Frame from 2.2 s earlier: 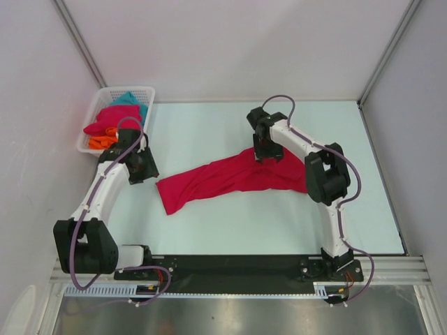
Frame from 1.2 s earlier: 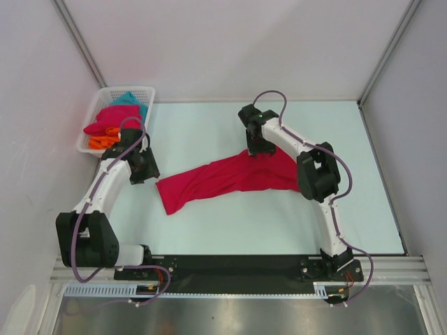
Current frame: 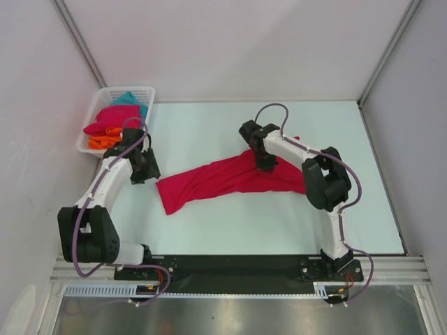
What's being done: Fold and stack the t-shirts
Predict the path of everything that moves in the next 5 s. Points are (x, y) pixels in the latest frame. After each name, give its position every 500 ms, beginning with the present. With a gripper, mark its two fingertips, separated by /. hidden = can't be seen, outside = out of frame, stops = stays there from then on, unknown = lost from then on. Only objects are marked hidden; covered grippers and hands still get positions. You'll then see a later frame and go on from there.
red t-shirt: (243, 174) (243, 177) (243, 178) (243, 178) (243, 178) (243, 178) (243, 178) (243, 177) (246, 173) (248, 167) (248, 162)
robot's left gripper: (144, 181)/(156, 177) (144, 182)/(156, 178) (141, 182)/(154, 178) (141, 182)/(153, 178) (141, 183)/(153, 178) (141, 183)/(154, 178) (141, 183)/(154, 178) (141, 183)/(153, 178) (144, 183)/(156, 179) (146, 179)/(158, 174) (151, 176)/(164, 171)
robot's right gripper: (270, 171)/(270, 171) (267, 187)/(267, 187) (258, 192)/(263, 191) (266, 183)/(274, 183) (281, 185)/(289, 185) (291, 197)/(298, 197) (291, 175)/(299, 175) (289, 176)/(299, 176) (289, 163)/(301, 164) (292, 148)/(303, 150) (285, 131)/(297, 134)

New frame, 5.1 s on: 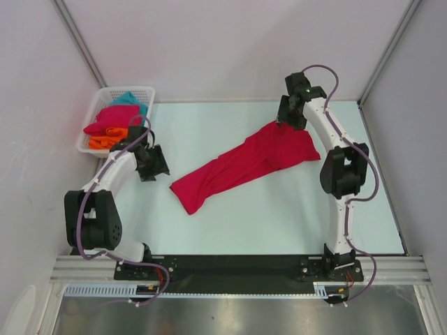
red t-shirt: (248, 161) (248, 162) (247, 162) (247, 167) (248, 175) (251, 176) (256, 175) (260, 169) (265, 163) (267, 159) (267, 158)
robot's left gripper: (156, 179)/(168, 173) (170, 191)/(185, 185) (180, 189)/(180, 189) (182, 201)/(182, 201) (194, 224)/(194, 224) (202, 230)/(202, 230) (209, 234)/(209, 234) (222, 216)/(222, 216) (247, 186)/(247, 186) (250, 161)/(250, 161) (243, 168)/(259, 164)
robot's right gripper: (281, 127)/(294, 130) (275, 147)/(289, 148) (280, 151)/(295, 153) (272, 159)/(286, 161) (273, 150)/(286, 152) (274, 147)/(288, 149) (279, 141)/(291, 145) (271, 137)/(286, 139) (284, 149)/(301, 152) (292, 153)/(310, 156) (294, 160)/(312, 163)

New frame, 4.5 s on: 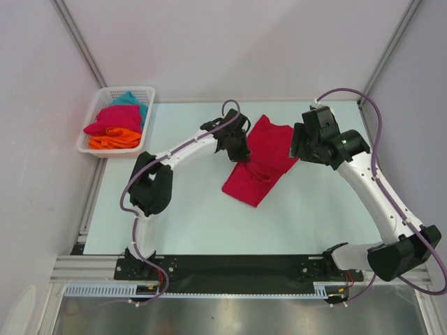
red t-shirt: (267, 158) (267, 158) (267, 158) (267, 158) (267, 158) (267, 158) (267, 158) (266, 161) (264, 172) (267, 171) (270, 168)
robot's left gripper: (250, 161)/(250, 161) (242, 168)/(258, 164) (220, 191)/(237, 187) (219, 195)/(236, 191) (219, 191)/(234, 186) (225, 188)/(232, 186) (230, 187)/(230, 187) (227, 190)/(227, 190) (224, 194)/(224, 194) (246, 161)/(247, 161) (254, 156)/(254, 156)
robot's right gripper: (292, 153)/(310, 157) (294, 160)/(311, 163) (278, 178)/(295, 181) (263, 190)/(279, 191) (254, 198)/(269, 198) (250, 202)/(265, 202) (253, 202)/(253, 202) (253, 203)/(253, 203) (250, 219)/(250, 219) (272, 184)/(272, 184) (284, 171)/(284, 171)

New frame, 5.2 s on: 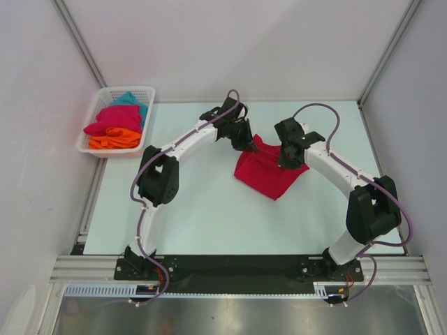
red t-shirt: (270, 167) (270, 167) (270, 167) (271, 164) (272, 159) (272, 158) (272, 158) (272, 158) (272, 158) (272, 158) (277, 158)
robot's left gripper: (256, 151)/(256, 151) (251, 149)/(262, 145) (236, 160)/(249, 155) (222, 175)/(236, 171) (214, 186)/(228, 181) (231, 191)/(247, 182) (252, 177)/(258, 163) (249, 186)/(258, 170) (251, 181)/(262, 165) (254, 180)/(265, 163) (263, 169)/(272, 157)
robot's right gripper: (286, 167)/(286, 167) (287, 161)/(298, 163) (284, 160)/(298, 162) (277, 154)/(290, 155) (279, 141)/(292, 142) (267, 158)/(283, 159) (273, 177)/(289, 179) (275, 177)/(291, 178) (279, 170)/(297, 172) (282, 169)/(299, 171) (286, 167)/(303, 169)

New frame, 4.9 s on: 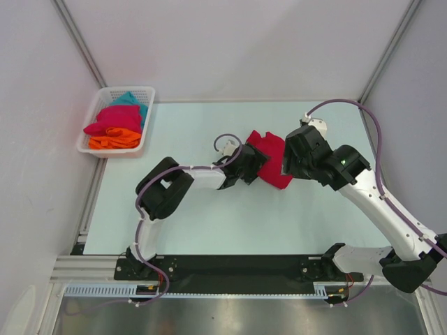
red t-shirt: (274, 158) (292, 154) (338, 198) (337, 204) (337, 205) (337, 205) (337, 205) (337, 205) (341, 208) (351, 209) (362, 204)
robot's left gripper: (259, 173)/(269, 157) (287, 160)/(287, 160) (325, 201)/(329, 198) (288, 191)/(301, 181) (246, 168)/(258, 154) (239, 174)/(251, 162) (237, 173)/(246, 163) (226, 173)/(233, 163) (221, 172)/(227, 162) (217, 171)/(222, 162) (213, 172)/(219, 163)
robot's right gripper: (285, 167)/(302, 169) (288, 163)/(306, 165) (285, 162)/(302, 165) (282, 167)/(299, 170) (280, 202)/(294, 206) (276, 203)/(287, 210) (298, 194)/(307, 204) (300, 195)/(313, 201) (303, 212)/(319, 214) (316, 215)/(332, 220) (336, 203)/(351, 209)

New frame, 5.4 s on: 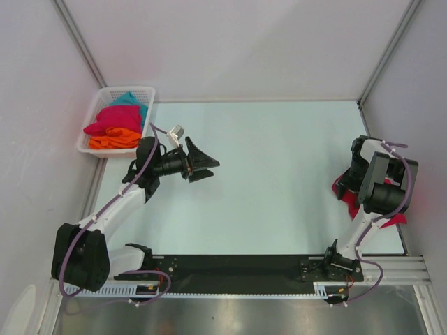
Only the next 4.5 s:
red t-shirt: (370, 201) (377, 196) (380, 193) stops
robot's left gripper: (213, 173)/(219, 163) (212, 172)/(218, 163) (211, 173)/(218, 164) (200, 170)/(213, 164) (184, 165)/(199, 165) (178, 172)/(196, 172) (173, 175)/(192, 174) stops
robot's right gripper: (341, 199)/(356, 207) (351, 187)/(364, 196) (336, 166)/(350, 174) (252, 135)/(272, 138) (250, 162)/(273, 165) (258, 177)/(281, 180) (239, 185)/(261, 186) (234, 186)/(256, 187) (232, 187)/(254, 188) (230, 188)/(252, 188)

